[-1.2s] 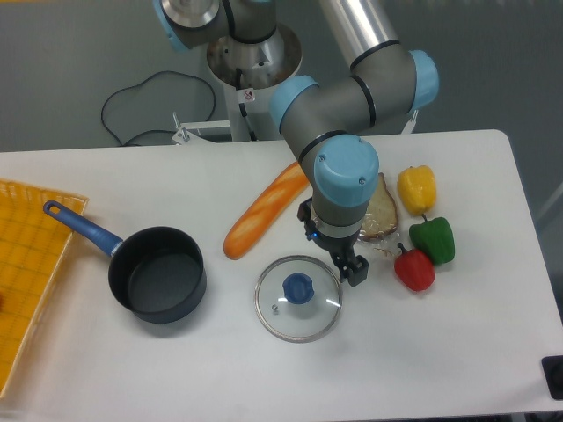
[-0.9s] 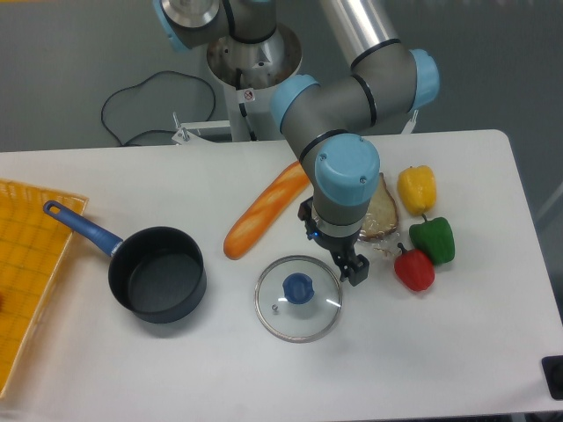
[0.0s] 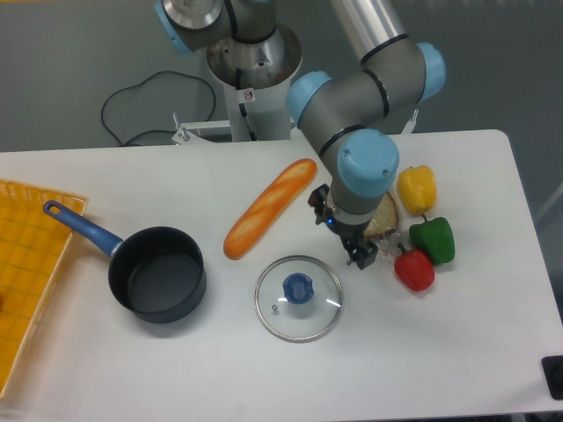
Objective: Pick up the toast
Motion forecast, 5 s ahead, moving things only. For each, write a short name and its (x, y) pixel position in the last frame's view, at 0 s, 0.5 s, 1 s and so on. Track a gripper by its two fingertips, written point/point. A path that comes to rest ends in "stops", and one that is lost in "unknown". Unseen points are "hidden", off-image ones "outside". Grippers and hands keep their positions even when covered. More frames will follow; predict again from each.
gripper: (349, 261)/(319, 225) (357, 238)/(331, 202) (373, 239)/(345, 204) (378, 251)/(345, 220) (390, 259)/(351, 235) (395, 266)/(355, 245) (389, 269)/(353, 249) (388, 269)/(356, 247) (393, 270)/(361, 248) (390, 266)/(364, 249) (385, 264)/(365, 250)

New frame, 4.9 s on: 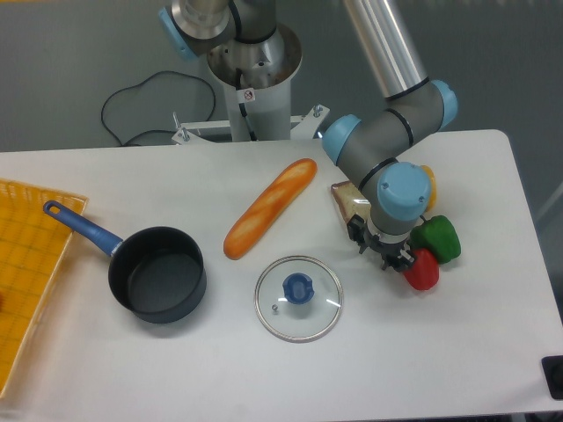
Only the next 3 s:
toast slice in clear wrap: (366, 207) (366, 205) (365, 206) (357, 208) (342, 212) (326, 219) (320, 213)
gripper: (386, 265)/(364, 250) (377, 259)/(373, 256) (374, 257)/(374, 257) (366, 256)/(366, 256) (358, 243)/(358, 243) (343, 239)/(343, 239) (338, 225)/(338, 225)

